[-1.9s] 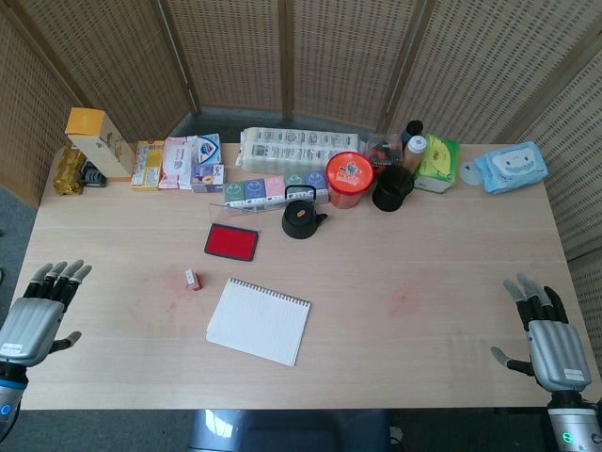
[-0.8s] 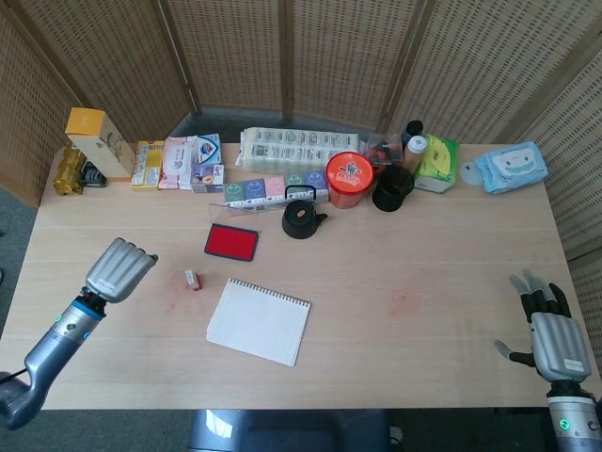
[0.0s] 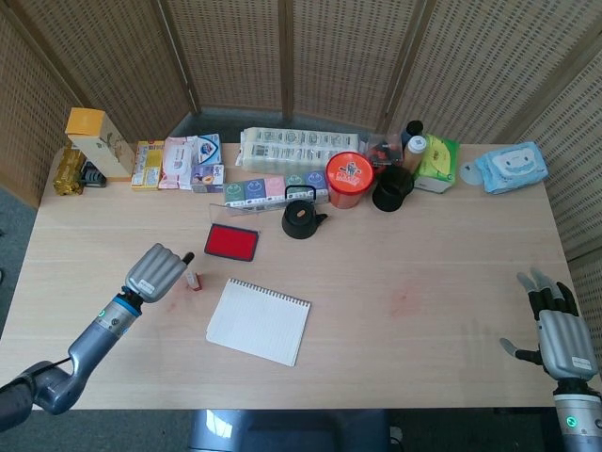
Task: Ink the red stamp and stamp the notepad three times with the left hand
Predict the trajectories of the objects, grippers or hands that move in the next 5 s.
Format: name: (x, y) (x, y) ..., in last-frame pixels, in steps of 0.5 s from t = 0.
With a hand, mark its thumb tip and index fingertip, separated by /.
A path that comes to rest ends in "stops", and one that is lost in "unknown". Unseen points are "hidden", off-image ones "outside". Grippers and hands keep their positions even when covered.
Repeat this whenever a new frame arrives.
left robot hand: (192, 254)/(181, 266) (209, 266)/(196, 274) (221, 266)/(207, 274) (227, 266)/(212, 274) (216, 260)/(201, 270) (216, 259)/(200, 268) (217, 262)/(201, 270) (214, 263)/(200, 270) (211, 265)/(199, 271) (207, 266)/(198, 271) (206, 267)/(198, 272)

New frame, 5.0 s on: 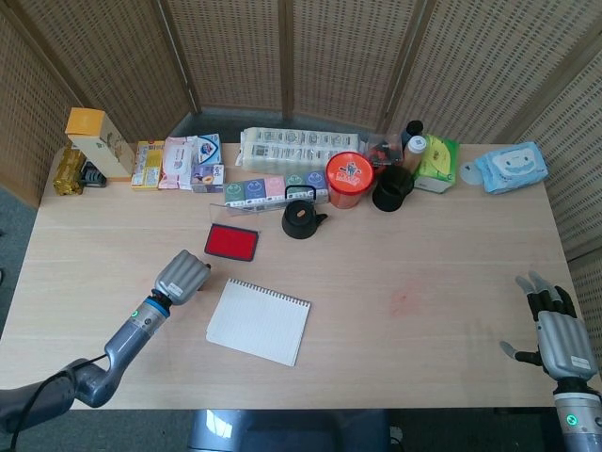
small red and white stamp: (196, 280) (202, 260) hidden hidden hidden hidden hidden hidden hidden hidden hidden
left robot hand: (206, 267)/(198, 272) (210, 247)/(202, 252) (228, 231)/(221, 235) (235, 226)/(228, 229) (237, 229)/(229, 232) (238, 231)/(230, 233) (236, 230)/(229, 232) (237, 225)/(229, 228) (244, 250)/(236, 250) (241, 278)/(232, 277) (237, 285)/(229, 284)
right robot hand: (500, 343)/(516, 278) (500, 343)/(517, 278) (503, 341)/(520, 277) (505, 340)/(523, 276) (506, 339)/(524, 275) (505, 334)/(523, 270) (502, 327)/(523, 263) stops

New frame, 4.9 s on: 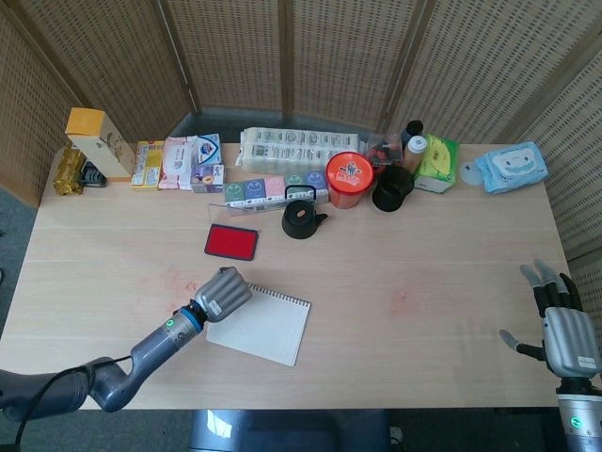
left robot hand: (237, 284)/(229, 283) (239, 288)/(230, 287) (240, 291)/(231, 289) (240, 291)/(232, 289) (240, 289)/(231, 287) (240, 284)/(232, 282) (248, 284)/(239, 283) (255, 293)/(247, 291) (255, 296)/(247, 294) (255, 297)/(246, 295) (250, 286)/(241, 284)

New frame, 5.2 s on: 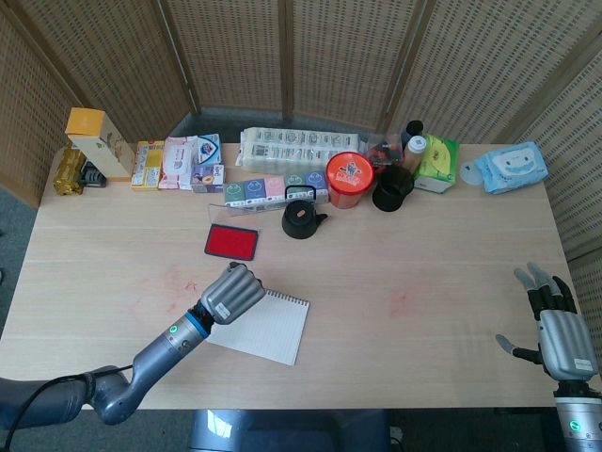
left robot hand: (247, 280)/(238, 277) (262, 293)/(254, 290) (269, 301)/(261, 299) (269, 307)/(261, 304) (268, 306)/(260, 303) (238, 254)/(228, 251) (190, 250)/(180, 250) (183, 269)/(173, 268) stops

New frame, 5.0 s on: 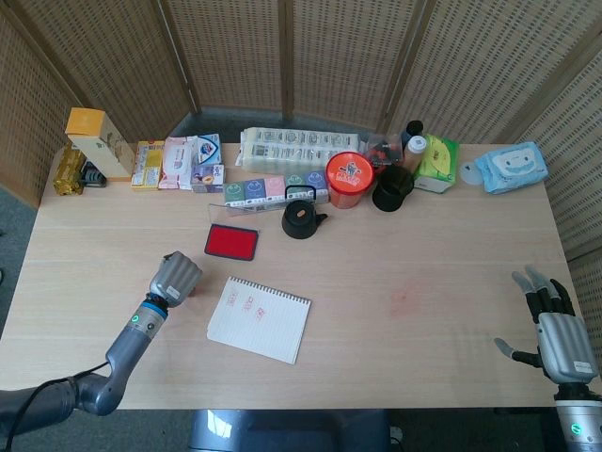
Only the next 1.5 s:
left robot hand: (187, 270)/(177, 269) (193, 267)/(177, 268) (200, 260)/(173, 264) (183, 248)/(151, 255)

